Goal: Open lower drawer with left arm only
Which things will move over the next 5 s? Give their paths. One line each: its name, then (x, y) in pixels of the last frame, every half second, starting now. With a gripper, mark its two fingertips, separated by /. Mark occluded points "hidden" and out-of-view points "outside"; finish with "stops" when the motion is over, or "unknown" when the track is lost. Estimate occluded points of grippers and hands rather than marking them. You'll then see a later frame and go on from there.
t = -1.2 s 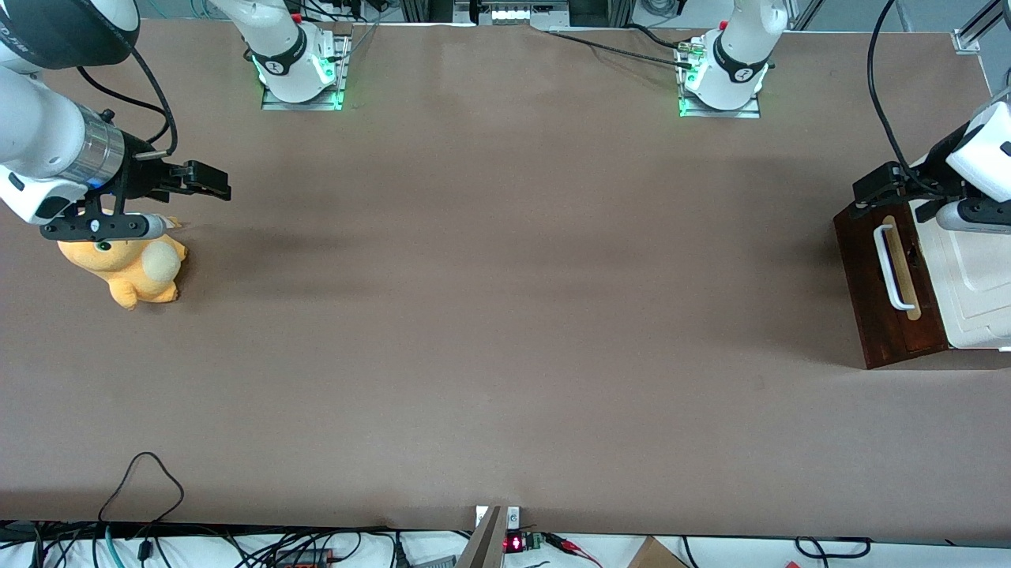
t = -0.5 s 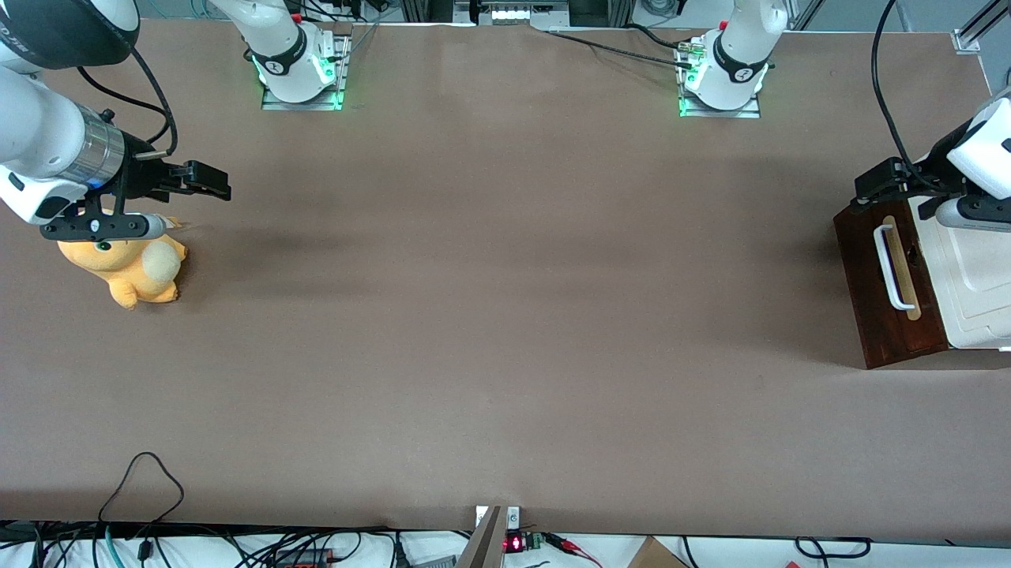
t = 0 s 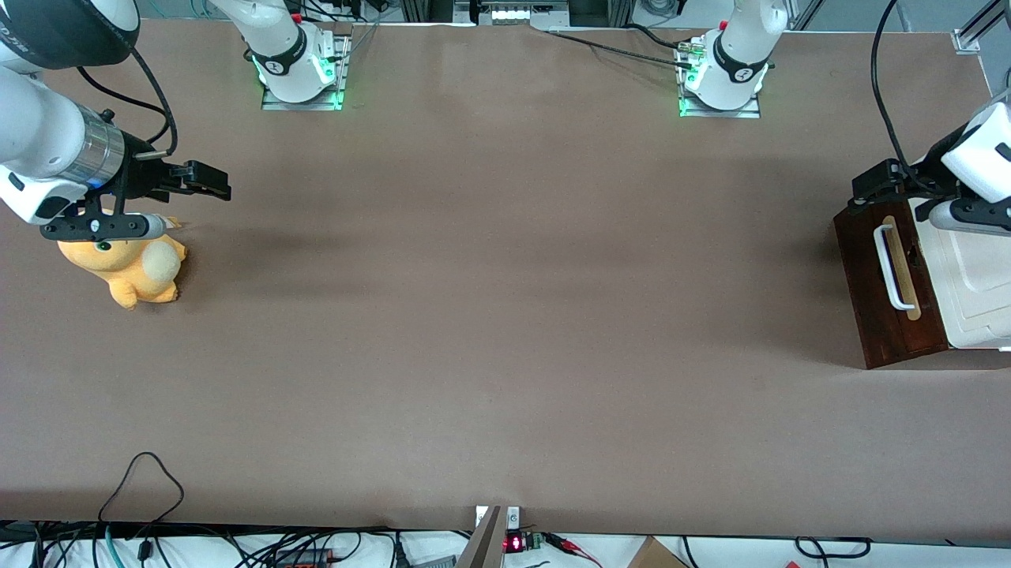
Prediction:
gripper: (851, 209)/(913, 216) (840, 244)/(901, 249) (834, 257)/(894, 256) (810, 256)/(862, 249) (847, 253)/(897, 250) (857, 260)/(899, 261) (857, 264)/(899, 266) (863, 252)/(904, 248) (868, 250)/(906, 246) (875, 254)/(907, 251) (877, 255)/(902, 252)

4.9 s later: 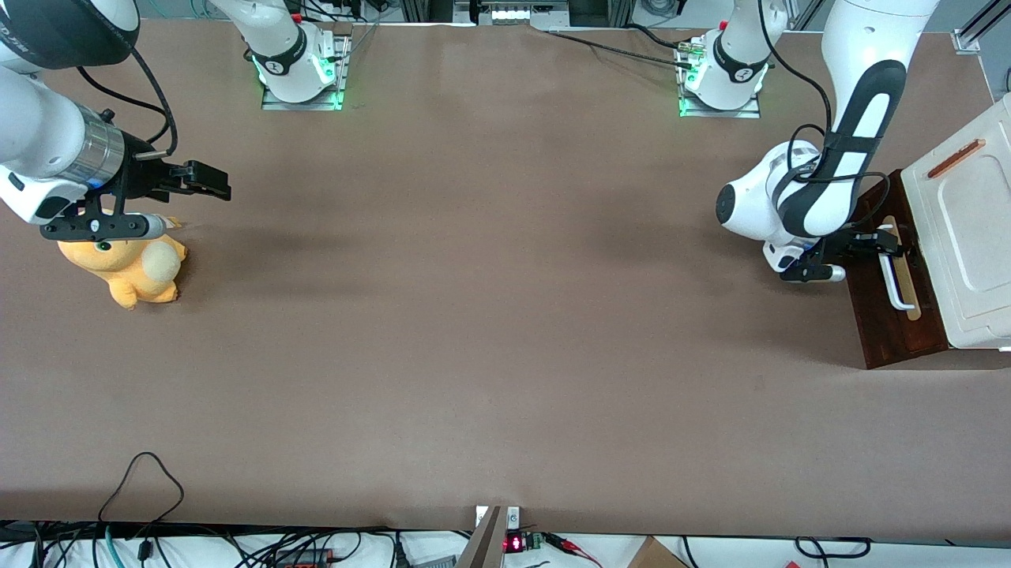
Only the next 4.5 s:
wooden drawer with white handle: (940, 268) (940, 268) (940, 268) (939, 268) (929, 268) (910, 270) (891, 270) (879, 271) stops
gripper: (875, 255)/(903, 252) (880, 255)/(899, 253) (887, 255)/(897, 253) (887, 255)/(897, 254) (877, 258)/(886, 256) (853, 259)/(863, 258) (833, 261)/(843, 259) (820, 263)/(830, 261) (781, 264)/(824, 255) (788, 241)/(853, 235)

